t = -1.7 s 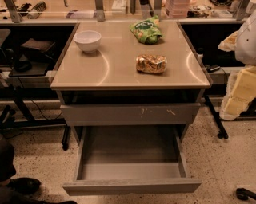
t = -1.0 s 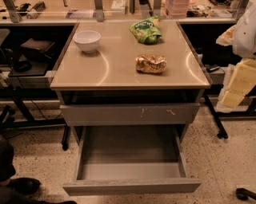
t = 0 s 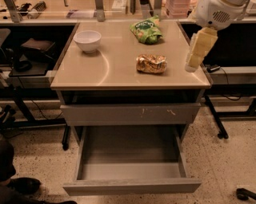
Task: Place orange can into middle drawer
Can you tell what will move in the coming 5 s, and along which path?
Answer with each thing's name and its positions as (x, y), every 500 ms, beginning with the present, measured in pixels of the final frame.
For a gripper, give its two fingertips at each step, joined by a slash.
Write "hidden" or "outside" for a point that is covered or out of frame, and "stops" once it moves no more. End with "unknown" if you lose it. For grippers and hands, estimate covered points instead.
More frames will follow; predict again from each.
gripper: (190, 70)/(189, 18) (184, 67)/(185, 22) (177, 69)/(179, 28) (170, 73)/(172, 34) (168, 74)/(169, 38) (164, 74)/(166, 39) (159, 73)/(161, 41) (154, 72)/(156, 43) (153, 71)/(154, 47) (152, 67)/(153, 53) (152, 66)/(152, 53)

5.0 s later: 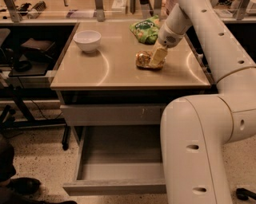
orange can: (150, 60) (168, 52) (187, 45) (199, 45) (212, 46) (209, 56) (178, 88) (149, 120) (141, 148) (140, 164) (141, 160)
gripper: (152, 66)/(152, 53) (169, 60)/(170, 44) (187, 54)/(188, 35) (199, 57)/(203, 33) (212, 60)/(218, 30) (209, 73)/(217, 40) (177, 102)/(184, 75) (148, 132)/(155, 110) (140, 158)/(145, 138) (140, 173)/(144, 154) (141, 168)/(145, 150)

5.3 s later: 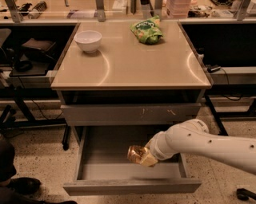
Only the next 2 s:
orange can: (142, 156) (146, 158) (151, 160) (150, 159) (151, 157)
gripper: (142, 163)/(145, 147) (145, 164)/(150, 150) (149, 165)/(154, 153) (148, 165)/(153, 152) (150, 163)/(154, 150)

